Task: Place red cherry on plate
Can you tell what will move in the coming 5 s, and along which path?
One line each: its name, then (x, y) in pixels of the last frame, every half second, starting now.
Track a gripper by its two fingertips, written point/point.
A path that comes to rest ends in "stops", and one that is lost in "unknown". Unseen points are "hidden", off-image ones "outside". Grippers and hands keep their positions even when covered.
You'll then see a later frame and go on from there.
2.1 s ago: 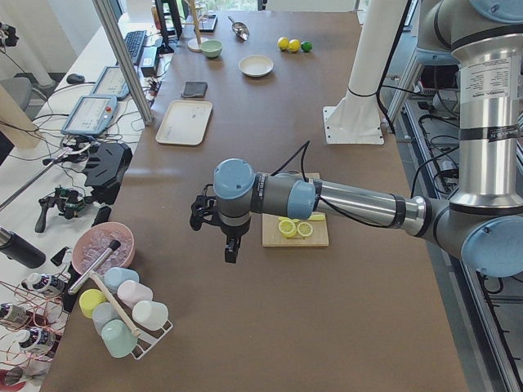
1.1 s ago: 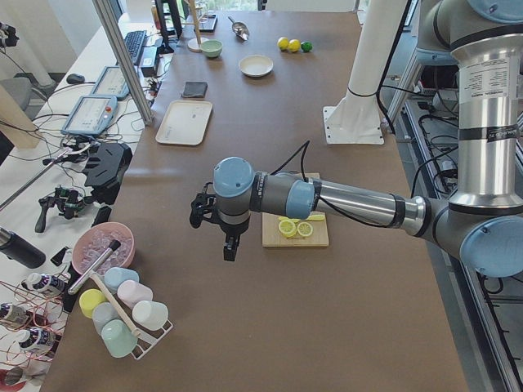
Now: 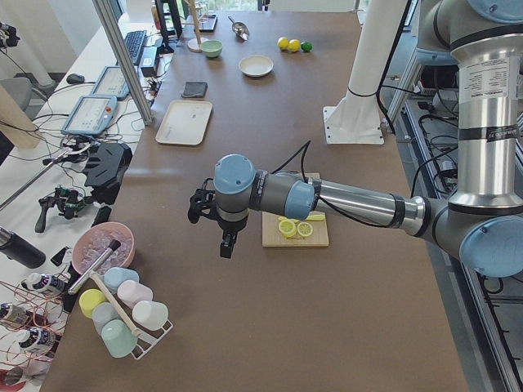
cream round plate: (256, 66) (256, 66) (256, 66) (256, 66) (256, 66) (256, 66) (256, 67) (257, 72) (257, 82) (265, 96) (272, 111)
robot's left gripper: (228, 253)/(236, 225) (226, 254)/(234, 226) (227, 255)/(236, 227) (228, 255)/(237, 228) (231, 256)/(241, 229) (232, 254)/(242, 227) (232, 252)/(242, 224) (244, 247)/(251, 219) (257, 219)/(258, 194) (270, 208)/(270, 187) (282, 203)/(282, 185)
robot's right gripper: (267, 10)/(265, 5) (268, 13)/(266, 8) (267, 23)/(265, 19) (260, 37)/(258, 33) (252, 50)/(251, 45) (253, 56)/(252, 52) (255, 60)/(254, 57) (255, 60)/(254, 60) (258, 72)/(258, 72) (269, 96)/(269, 96) (277, 106)/(277, 106)

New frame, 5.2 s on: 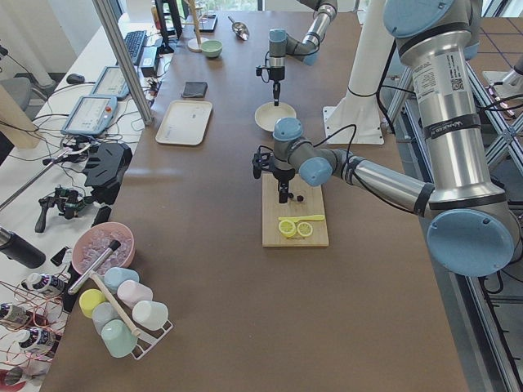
pair of dark red cherries: (295, 197) (295, 197) (295, 197) (295, 197) (295, 197) (292, 181) (282, 142) (275, 127) (272, 125) (268, 123) (267, 122)
robot's left gripper: (283, 204)/(284, 187) (285, 201)/(287, 185) (287, 198)/(289, 184) (287, 199)/(288, 187) (287, 196)/(287, 194) (285, 178)/(285, 176) (274, 135)/(274, 134) (271, 115)/(270, 115) (273, 109)/(272, 107) (266, 114)/(265, 101) (246, 131)/(249, 116)
robot's right gripper: (279, 108)/(279, 107) (276, 107)/(276, 105) (268, 99)/(269, 95) (266, 98)/(268, 93) (266, 98)/(268, 93) (262, 95)/(264, 90) (252, 76)/(255, 72) (252, 66)/(254, 62) (252, 65)/(254, 60) (250, 59)/(252, 55) (248, 40)/(248, 35)

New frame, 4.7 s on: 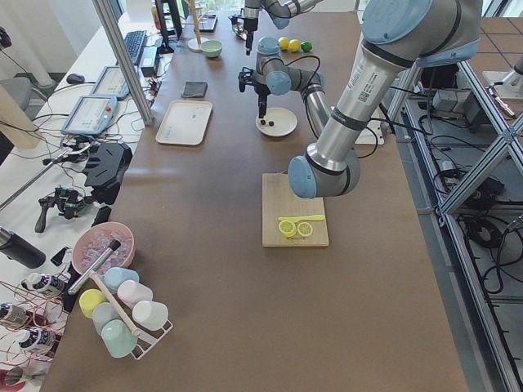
robot's left gripper: (261, 119)/(261, 104) (237, 143)/(243, 129) (217, 200)/(231, 182) (221, 238)/(235, 215) (222, 243)/(235, 219) (221, 241)/(234, 217) (220, 241)/(233, 217) (219, 243)/(233, 218) stops
robot's right gripper: (249, 55)/(251, 50) (248, 33)/(247, 28) (251, 17)/(249, 12) (253, 14)/(251, 9) stops

